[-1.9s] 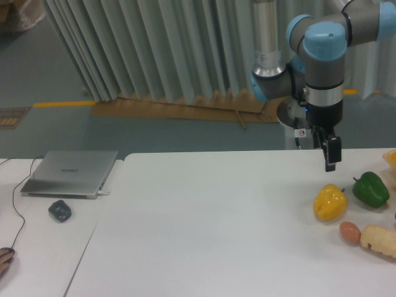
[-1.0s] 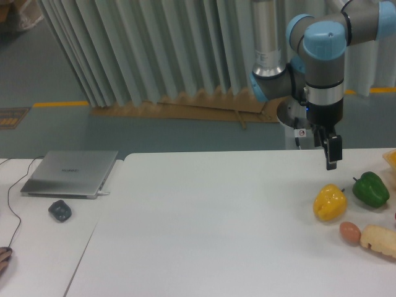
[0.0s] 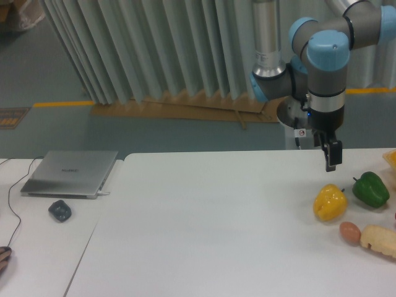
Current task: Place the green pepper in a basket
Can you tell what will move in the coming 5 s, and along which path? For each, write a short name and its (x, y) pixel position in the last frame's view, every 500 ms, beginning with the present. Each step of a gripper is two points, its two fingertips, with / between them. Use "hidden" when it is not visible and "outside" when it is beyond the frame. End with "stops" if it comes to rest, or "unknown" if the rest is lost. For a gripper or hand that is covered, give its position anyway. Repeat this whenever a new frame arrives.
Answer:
gripper: (330, 170)/(318, 148) (333, 177)/(322, 154) (335, 181)/(323, 158) (343, 192)/(339, 169) (337, 191)/(340, 169) (341, 188)/(346, 165) (354, 180)/(361, 156) (357, 185)/(367, 159) (357, 196)/(368, 170) (369, 194)/(379, 167) (370, 202)/(381, 175)

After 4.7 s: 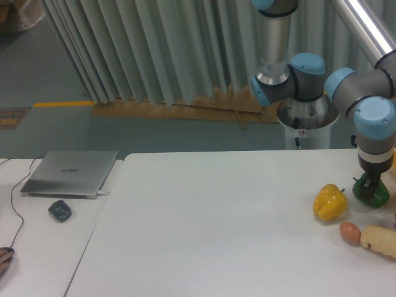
gripper: (371, 198)/(382, 171) (369, 202)/(380, 176) (361, 203)/(373, 177) (363, 200)/(376, 174) (362, 198)/(375, 173) (361, 201)/(374, 176) (362, 201)/(374, 177) (364, 201)/(374, 182) (365, 200)/(374, 182) (363, 200)/(372, 183) (363, 197)/(372, 180)

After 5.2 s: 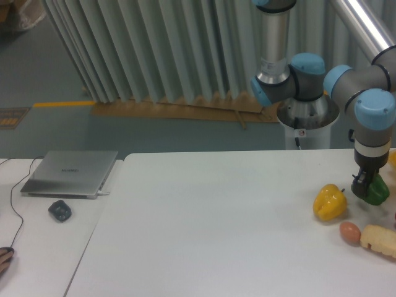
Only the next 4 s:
green bell pepper: (371, 189) (373, 186) (387, 178) hidden hidden hidden hidden hidden hidden
gripper: (364, 194)/(372, 178) (367, 192)/(375, 176) (380, 186)/(385, 171) outside outside outside outside outside outside

